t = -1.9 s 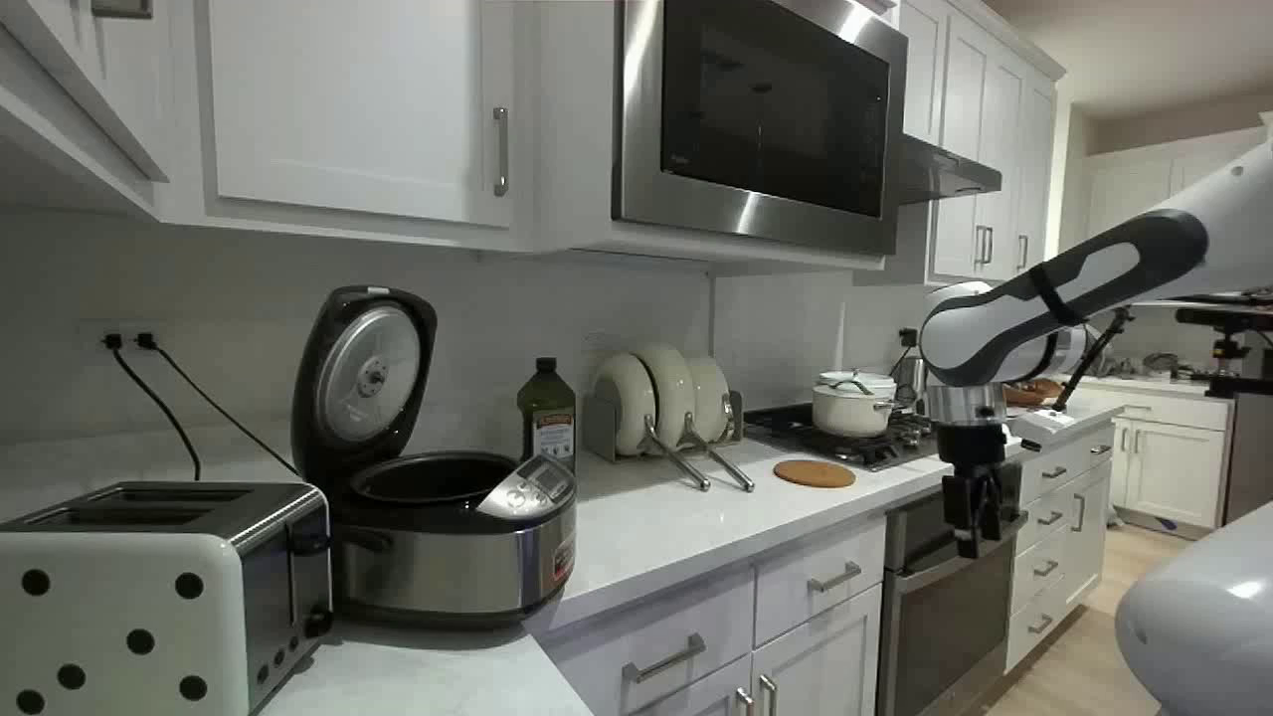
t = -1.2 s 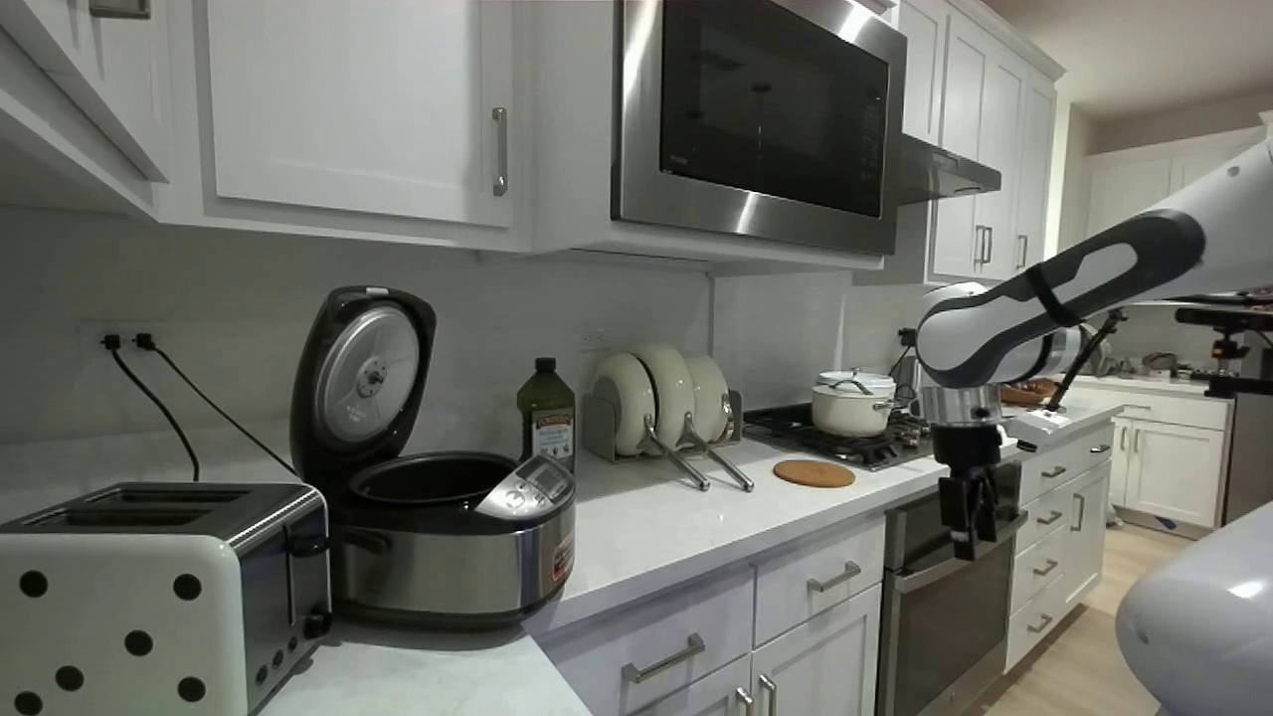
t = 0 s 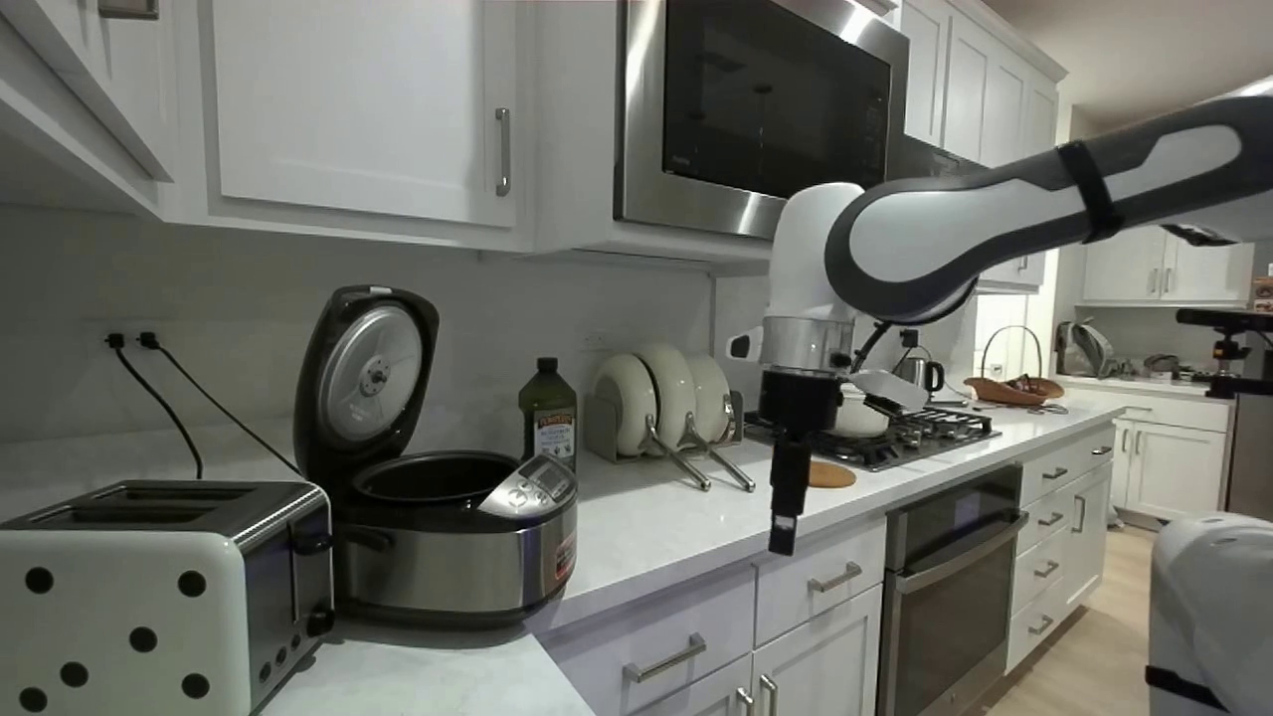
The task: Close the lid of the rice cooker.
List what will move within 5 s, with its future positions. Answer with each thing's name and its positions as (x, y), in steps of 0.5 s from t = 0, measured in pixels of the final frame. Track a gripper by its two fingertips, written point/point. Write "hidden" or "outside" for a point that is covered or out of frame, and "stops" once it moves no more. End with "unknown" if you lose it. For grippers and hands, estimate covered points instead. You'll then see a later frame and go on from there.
gripper: (779, 523)/(780, 551) (675, 430)/(653, 453) (627, 396)/(594, 413) (627, 395)/(594, 412) (612, 378)/(578, 392) (513, 269)/(467, 270) (424, 238)/(367, 245) (372, 244)/(307, 254) (370, 247)/(304, 258) (369, 247)/(304, 258) (377, 242)/(312, 251)

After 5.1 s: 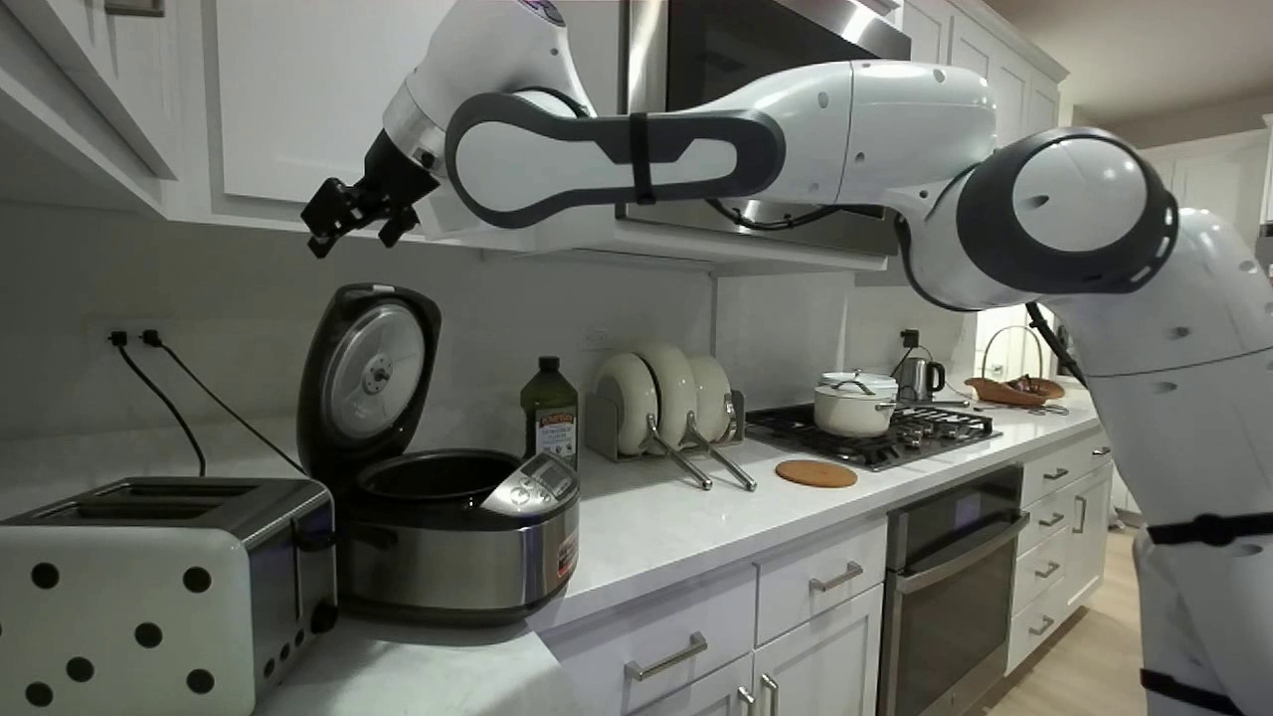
black rice cooker lid: (366, 382) (366, 382) (366, 382) (366, 382) (373, 382) (384, 387) (395, 393) (406, 410) (416, 431) (424, 451) (428, 466)
gripper: (381, 239)/(318, 249) (367, 240)/(311, 249) (342, 244)/(322, 248) (356, 262)/(356, 262) (376, 280)/(375, 280) (400, 289)/(400, 289) (422, 305)/(421, 305) (443, 346)/(442, 346) (462, 383)/(461, 383) (472, 403)/(472, 404) (482, 431)/(481, 431)

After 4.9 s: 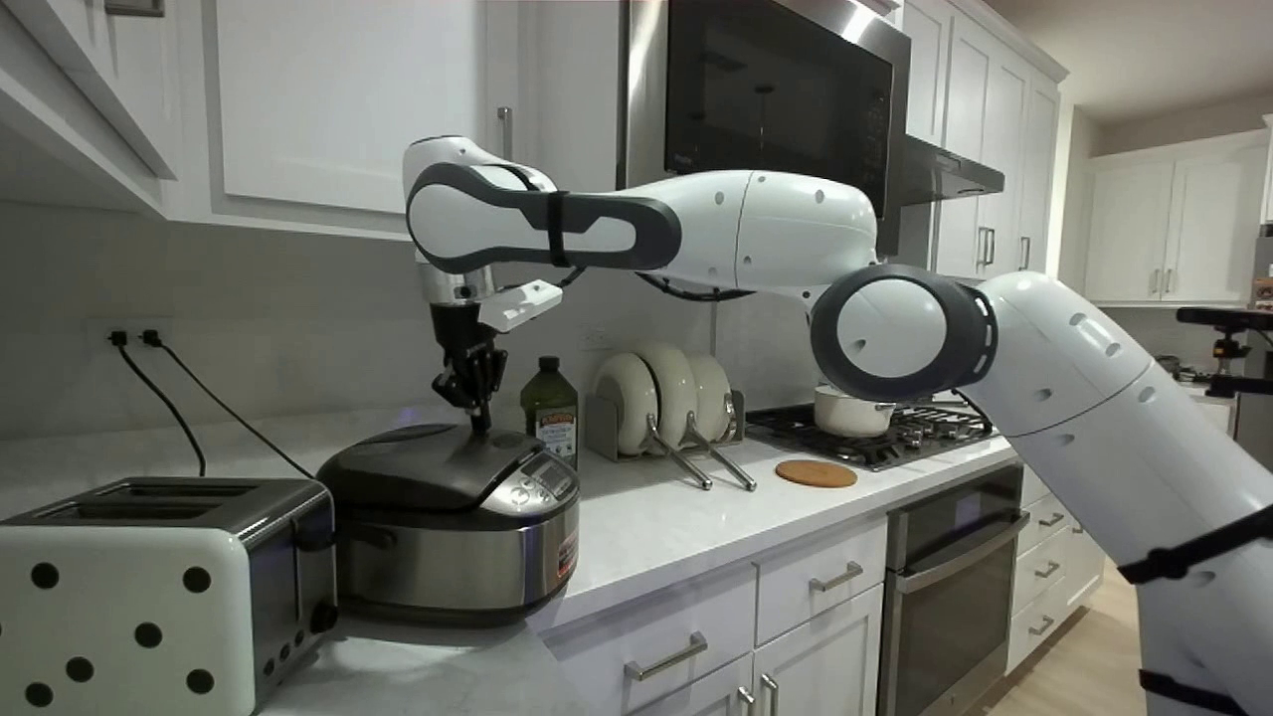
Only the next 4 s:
gripper: (481, 428)/(480, 428) (482, 433)/(482, 434) (482, 435)/(482, 435) (486, 434)/(475, 442) (495, 413)/(468, 433) (515, 357)/(487, 374) (558, 299)/(531, 309) (614, 260)/(591, 264) (641, 251)/(618, 255)

